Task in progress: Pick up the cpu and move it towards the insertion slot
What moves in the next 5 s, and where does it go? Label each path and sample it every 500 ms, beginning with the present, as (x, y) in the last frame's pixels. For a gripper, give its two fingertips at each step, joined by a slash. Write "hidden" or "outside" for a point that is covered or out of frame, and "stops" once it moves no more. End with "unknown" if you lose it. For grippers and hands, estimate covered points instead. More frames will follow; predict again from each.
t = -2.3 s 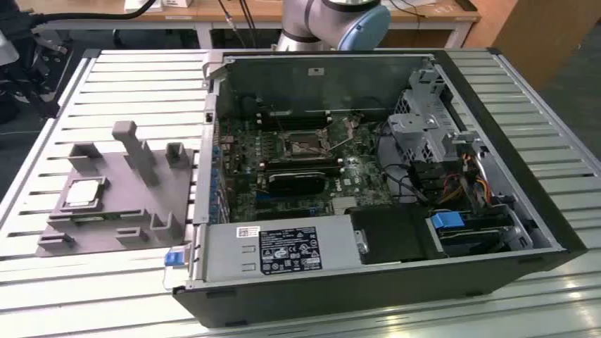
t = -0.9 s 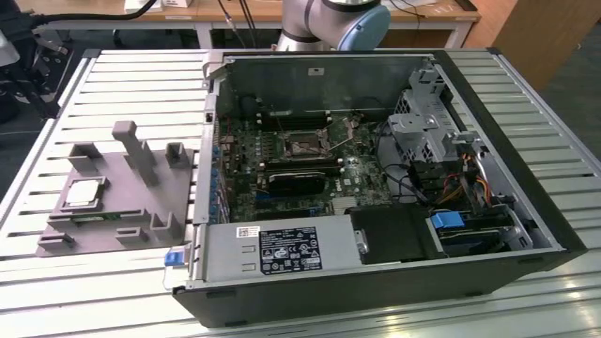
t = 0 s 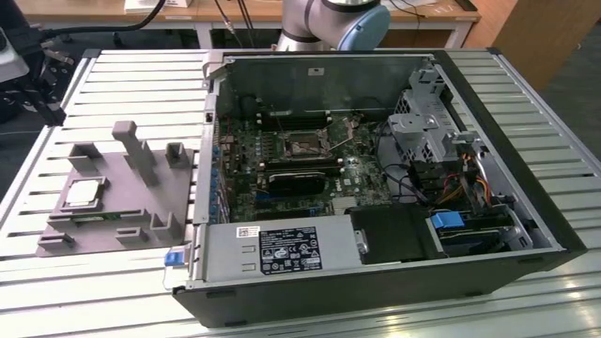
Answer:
gripper: (62, 120)/(61, 120) (64, 124)/(64, 124) (65, 128)/(65, 128) (67, 132)/(67, 132) (68, 135)/(68, 135) (70, 138)/(69, 138) (69, 141)/(69, 141) (70, 145)/(69, 145) (70, 149)/(70, 149) (71, 153)/(71, 153) (71, 156)/(71, 156)

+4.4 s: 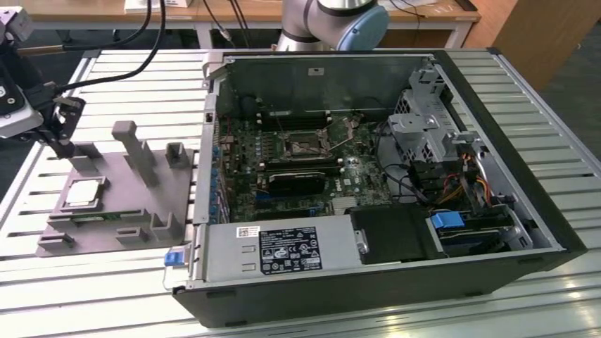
gripper: (71, 152)/(71, 152) (71, 155)/(71, 155) (70, 158)/(70, 158) (71, 162)/(71, 162) (72, 165)/(72, 165) (74, 169)/(74, 169) (76, 174)/(76, 174) (78, 179)/(77, 179) (80, 183)/(80, 183) (82, 186)/(82, 186) (84, 189)/(84, 189)

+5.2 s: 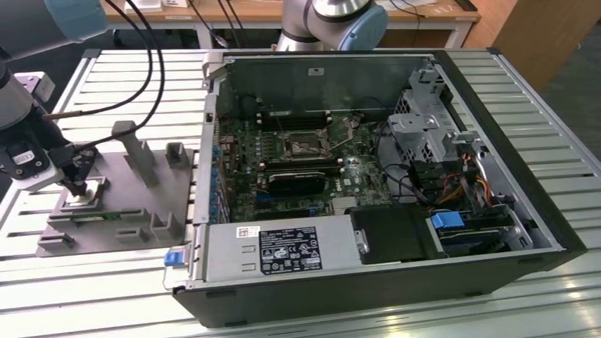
gripper: (84, 190)/(83, 190) (83, 190)/(83, 190) (87, 190)/(79, 190) (93, 189)/(73, 191) (97, 188)/(67, 190) stops

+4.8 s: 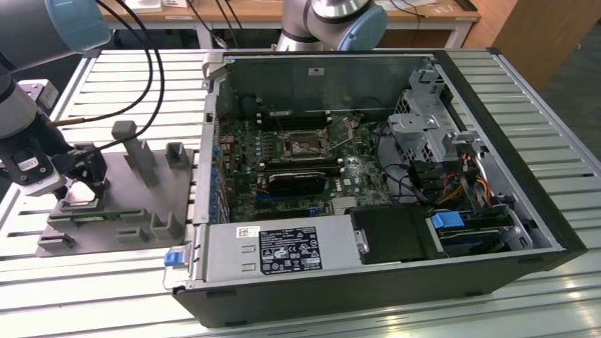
silver CPU chip: (83, 192) (83, 192) (82, 192) (80, 190) (78, 187) (74, 183) (71, 180) (68, 177) (65, 174) (61, 170) (57, 164)
gripper: (101, 190)/(68, 193) (98, 191)/(71, 194) (98, 191)/(71, 194) (97, 189)/(70, 192) (94, 186)/(67, 188) (92, 183)/(63, 185) (89, 180)/(61, 182) (87, 176)/(58, 179) (84, 173)/(55, 175) (81, 168)/(51, 171) (77, 163)/(47, 165)

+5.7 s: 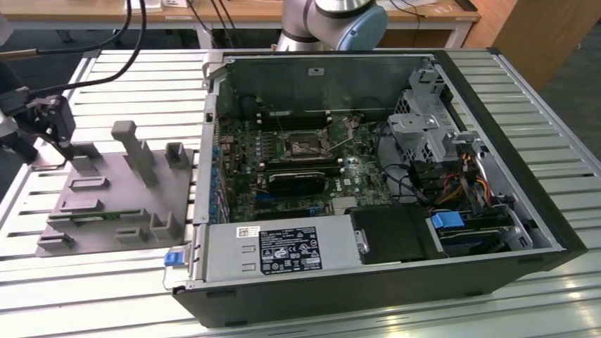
silver CPU chip: (51, 157) (46, 151) (41, 145) (35, 139) (30, 133) (24, 126) (18, 118) (13, 111) (9, 104) (5, 98) (1, 92)
gripper: (71, 154)/(40, 157) (67, 148)/(35, 151) (63, 142)/(31, 146) (59, 136)/(26, 139) (55, 129)/(21, 133) (50, 122)/(16, 126) (45, 115)/(10, 119) (40, 107)/(4, 111) (35, 100)/outside (30, 92)/outside (29, 91)/outside

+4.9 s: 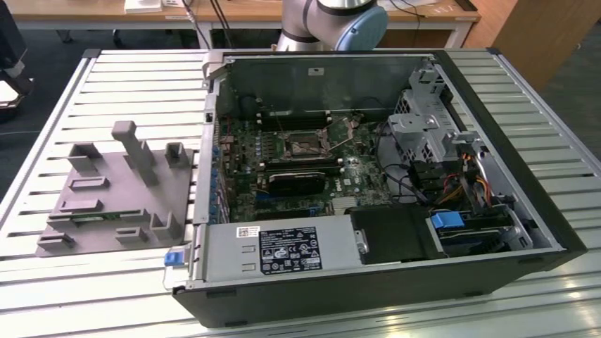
silver CPU chip: (1, 92) (5, 92) (15, 93) (30, 93) (45, 93) (60, 92) (74, 91) (88, 91) (100, 91) (113, 91) (123, 90)
gripper: (29, 91)/outside (34, 91)/outside (47, 91)/(9, 95) (60, 90)/(22, 95) (73, 90)/(36, 94) (87, 90)/(50, 94) (101, 90)/(64, 93) (114, 90)/(77, 93) (126, 90)/(89, 93) (138, 89)/(101, 92) (151, 89)/(114, 92)

